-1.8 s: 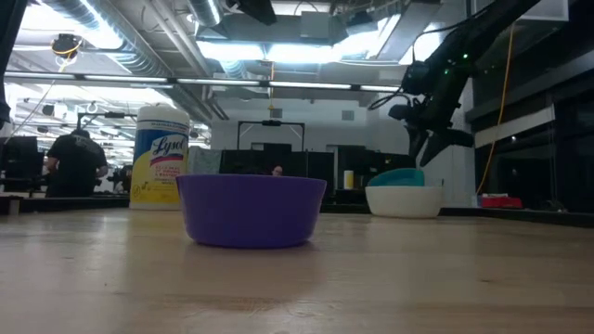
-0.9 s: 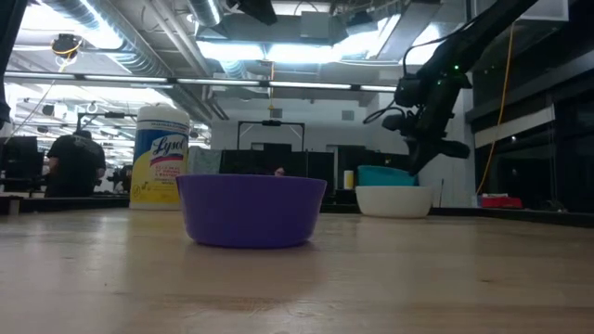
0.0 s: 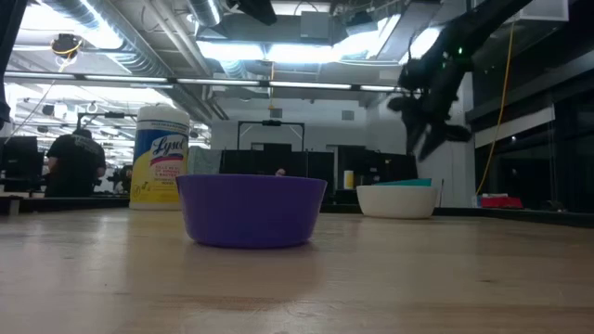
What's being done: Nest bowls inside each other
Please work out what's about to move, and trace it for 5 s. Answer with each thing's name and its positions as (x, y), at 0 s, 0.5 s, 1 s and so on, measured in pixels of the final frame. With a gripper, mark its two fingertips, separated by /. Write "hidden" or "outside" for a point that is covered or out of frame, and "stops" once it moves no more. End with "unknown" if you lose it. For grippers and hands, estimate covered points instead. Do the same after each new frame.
purple bowl: (251, 211) (251, 211) (251, 211) (251, 211) (251, 211) (251, 211) (251, 211) (251, 211) (251, 211) (250, 209) (291, 107)
robot's left gripper: (270, 24)/(275, 21) (268, 29)/(272, 26) (267, 29)/(271, 27) (267, 29)/(271, 27) (269, 29)/(272, 26) (267, 30)/(271, 27) (253, 81)/(254, 73) (238, 157)/(236, 145) (251, 165)/(247, 146) (251, 206)/(249, 193) (295, 102)/(295, 102)
robot's right gripper: (408, 156)/(419, 161) (413, 143)/(424, 146) (417, 158)/(428, 162) (440, 169)/(440, 169) (426, 177)/(427, 177) (411, 162)/(411, 162) (345, 70)/(348, 79) (344, 3)/(348, 26) outside/(343, 14) outside/(342, 9) outside

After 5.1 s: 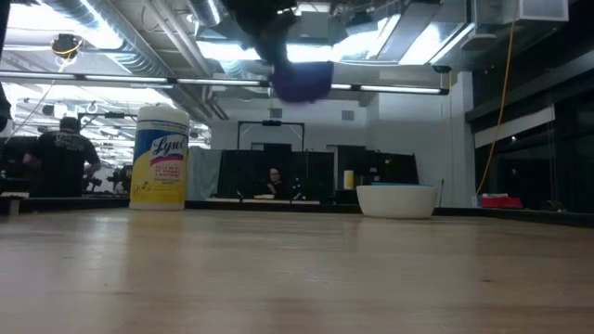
purple bowl: (302, 82) (300, 10) (307, 13) (315, 14) (319, 47) (360, 123) (389, 171) (391, 177) (392, 190) stops
robot's left gripper: (292, 75)/(292, 75) outside (298, 6)/(298, 6) outside outside outside outside outside outside outside outside
robot's right gripper: outside (328, 6)/(337, 17) (331, 3)/(339, 12) (333, 14)/(338, 20) (343, 58)/(343, 59) (383, 129)/(383, 129) (408, 174)/(408, 174) (413, 177)/(413, 177) (403, 172)/(416, 176) (376, 22)/(384, 42) outside

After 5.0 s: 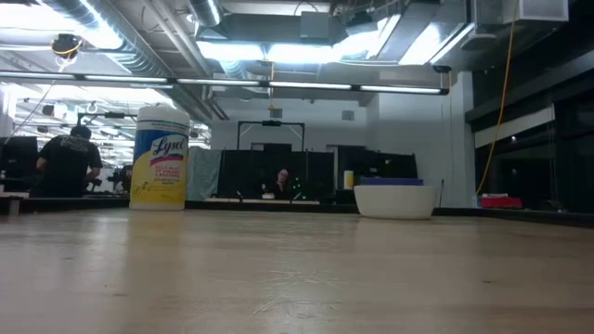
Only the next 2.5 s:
robot's left gripper: outside outside outside outside outside (150, 60)/(152, 56)
robot's right gripper: outside outside outside (479, 11)/(470, 34) (473, 28)/(465, 49) (467, 49)/(463, 67)

